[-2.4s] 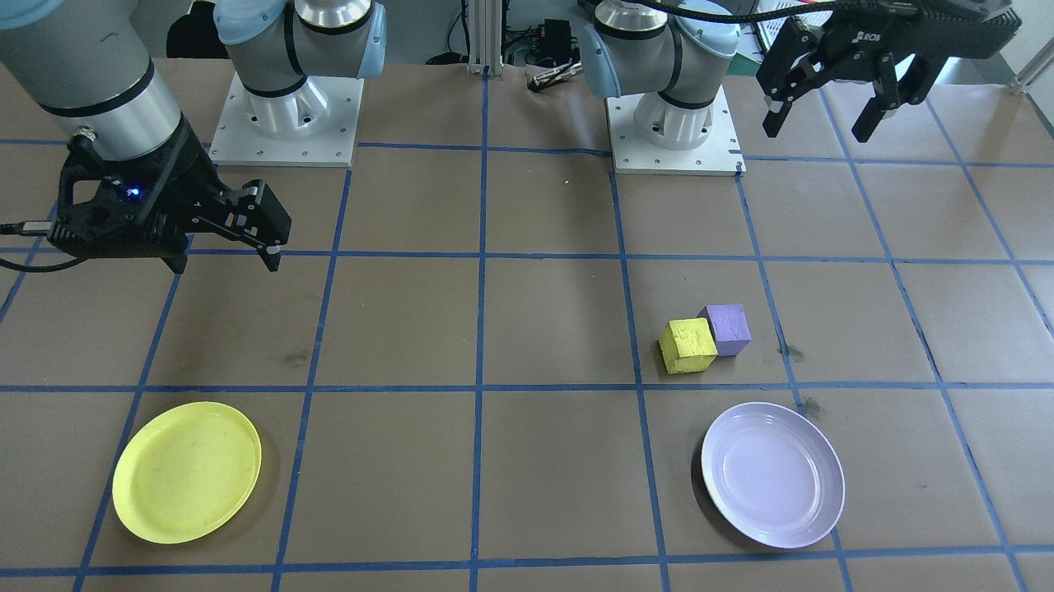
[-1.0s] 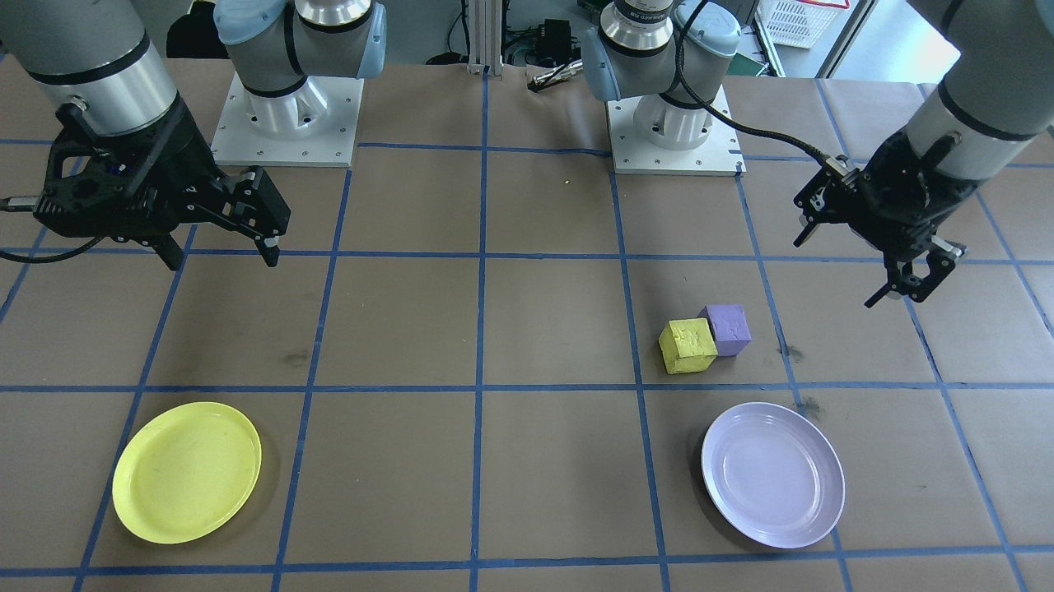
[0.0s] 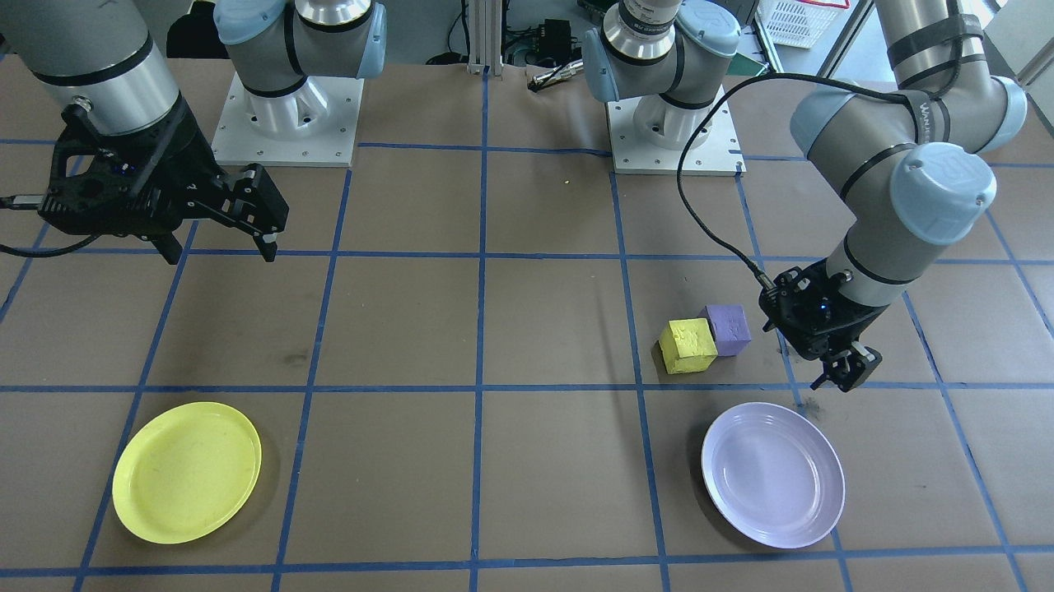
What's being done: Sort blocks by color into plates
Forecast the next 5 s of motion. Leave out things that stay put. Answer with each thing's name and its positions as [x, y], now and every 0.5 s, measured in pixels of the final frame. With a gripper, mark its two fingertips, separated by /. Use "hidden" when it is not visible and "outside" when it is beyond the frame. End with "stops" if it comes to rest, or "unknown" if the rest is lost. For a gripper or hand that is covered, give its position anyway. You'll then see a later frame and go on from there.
purple block: [726, 329] [726, 329] [726, 329] [726, 329] [726, 329] [726, 329] [726, 329] [726, 329] [725, 329] [725, 329] [743, 345]
robot's left gripper: [816, 384]/[772, 331] [787, 381]/[749, 327] [772, 365]/[747, 309] [752, 343]/[733, 288] [744, 340]/[734, 285] [747, 341]/[736, 287] [737, 343]/[725, 290] [734, 348]/[725, 295] [731, 342]/[722, 308] [723, 327]/[723, 327] [734, 325]/[734, 325]
robot's right gripper: [269, 253]/[181, 256] [254, 224]/[164, 222] [235, 195]/[141, 188] [262, 185]/[173, 184] [251, 187]/[161, 184] stops

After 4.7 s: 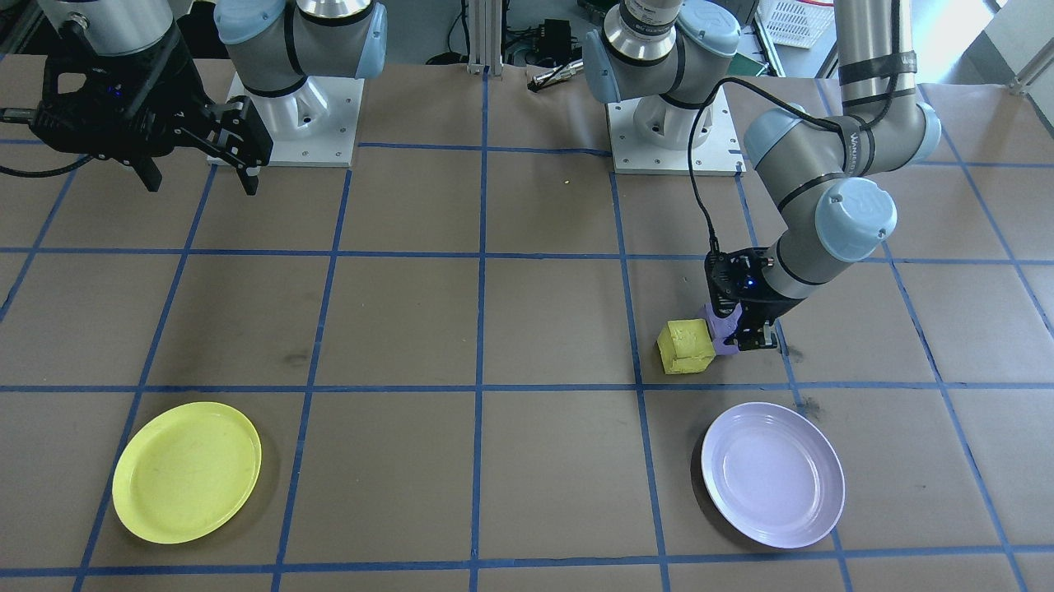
purple block: [725, 329] [755, 356] [786, 384] [802, 428] [793, 448] [777, 462] [770, 476] [785, 491] stops
robot's left gripper: [725, 328]/[725, 328] [745, 326]/[745, 326] [800, 381]/[800, 381] [825, 429]/[825, 429] [813, 452]/[813, 452] [799, 470]/[797, 463] [791, 496]/[778, 445] [817, 510]/[793, 443] [833, 506]/[804, 439] [902, 435]/[828, 384] [804, 360]/[737, 359]

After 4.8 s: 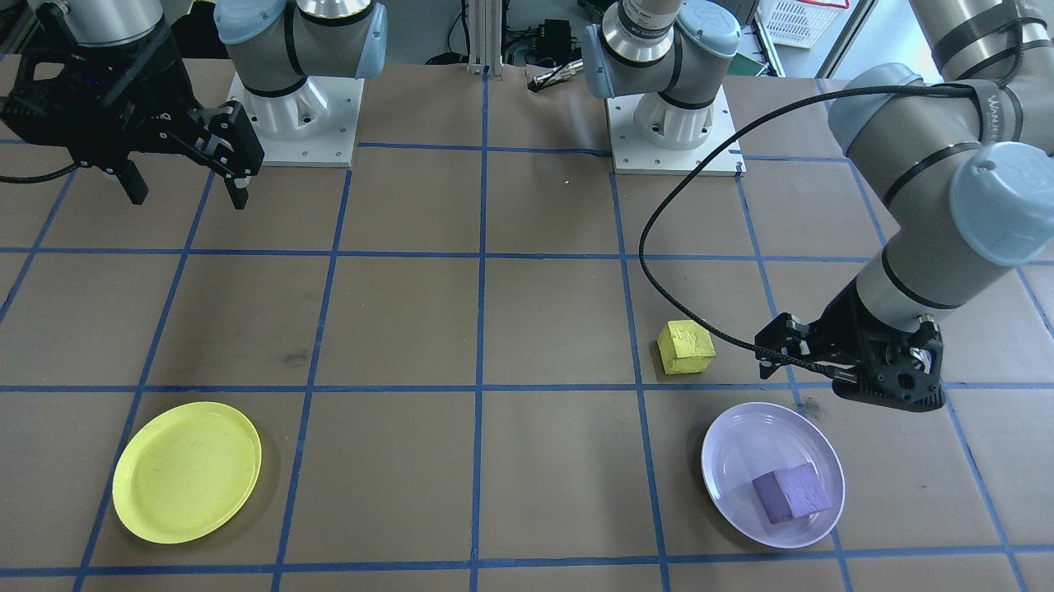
yellow block: [687, 345] [687, 345] [687, 346] [688, 347] [682, 346] [662, 344] [641, 341] [548, 326] [437, 309] [420, 316] [421, 329]
robot's left gripper: [842, 388]/[767, 373] [759, 334]/[703, 347] [727, 346]/[674, 358] [718, 350]/[664, 357] [693, 344]/[671, 346] [684, 346]/[684, 346] [658, 340]/[658, 340] [531, 295]/[531, 295] [427, 292]/[427, 292] [400, 308]/[400, 308] [415, 327]/[412, 327]

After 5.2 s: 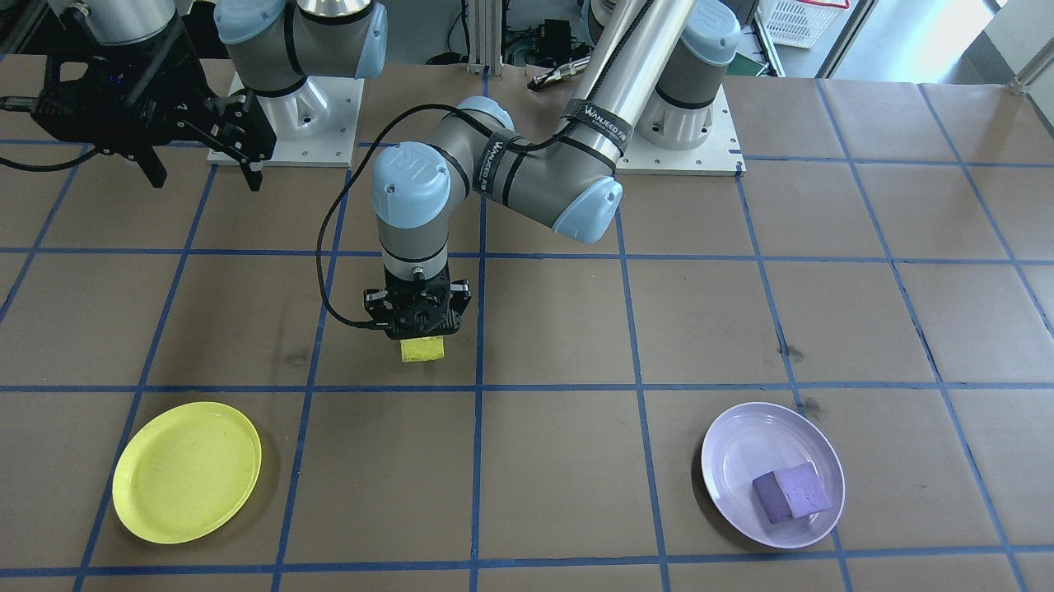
yellow block: [422, 334] [419, 340] [418, 344] [418, 344] [418, 344] [418, 344] [418, 344] [418, 344] [414, 348] [408, 354] [396, 362]
robot's left gripper: [432, 327]/[403, 330] [446, 332]/[387, 339] [437, 324]/[374, 329] [502, 309]/[430, 305] [689, 237]/[609, 239] [750, 142]/[657, 145] [796, 130]/[701, 134] [808, 110]/[711, 115] [813, 100]/[715, 105] [805, 108]/[708, 113] [795, 111]/[700, 115]
robot's right gripper: [254, 187]/[165, 184] [262, 186]/[173, 185] [261, 188]/[173, 187] [268, 213]/[181, 214] [333, 252]/[253, 261] [431, 292]/[360, 304] [447, 316]/[383, 326] [448, 321]/[389, 330] [423, 339]/[423, 339] [427, 359]/[427, 359] [401, 364]/[401, 364]

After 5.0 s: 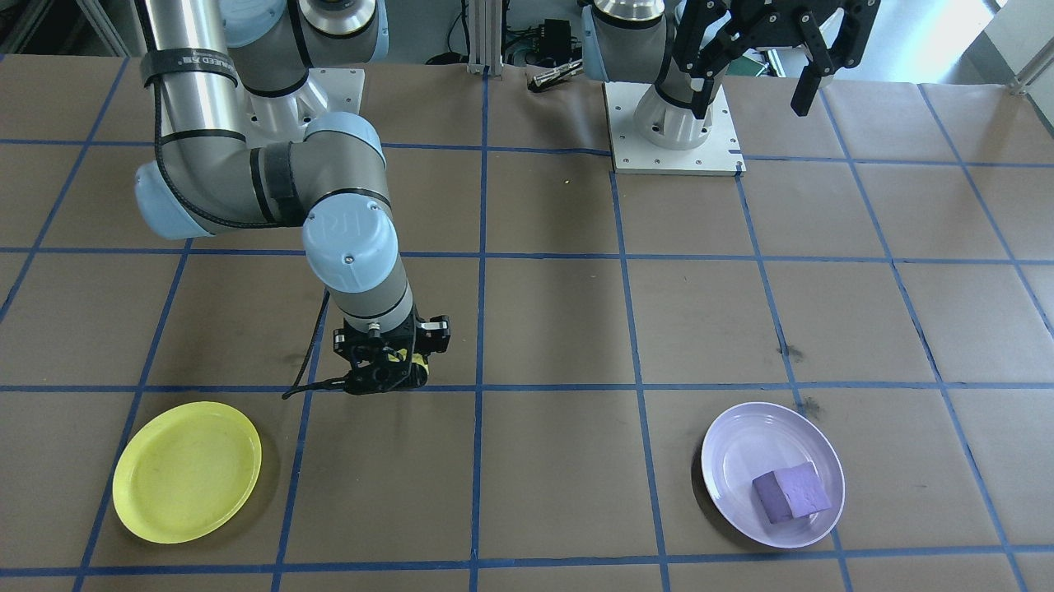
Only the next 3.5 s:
yellow block: [403, 359] [327, 399] [251, 439] [195, 469] stops
robot's right gripper: [407, 362]/[407, 362] [309, 403]/[309, 403] [214, 456]/[214, 456] [233, 462]/[159, 481] [225, 461]/[152, 481] [205, 392]/[122, 403] [237, 259]/[154, 253] [280, 179]/[196, 171]

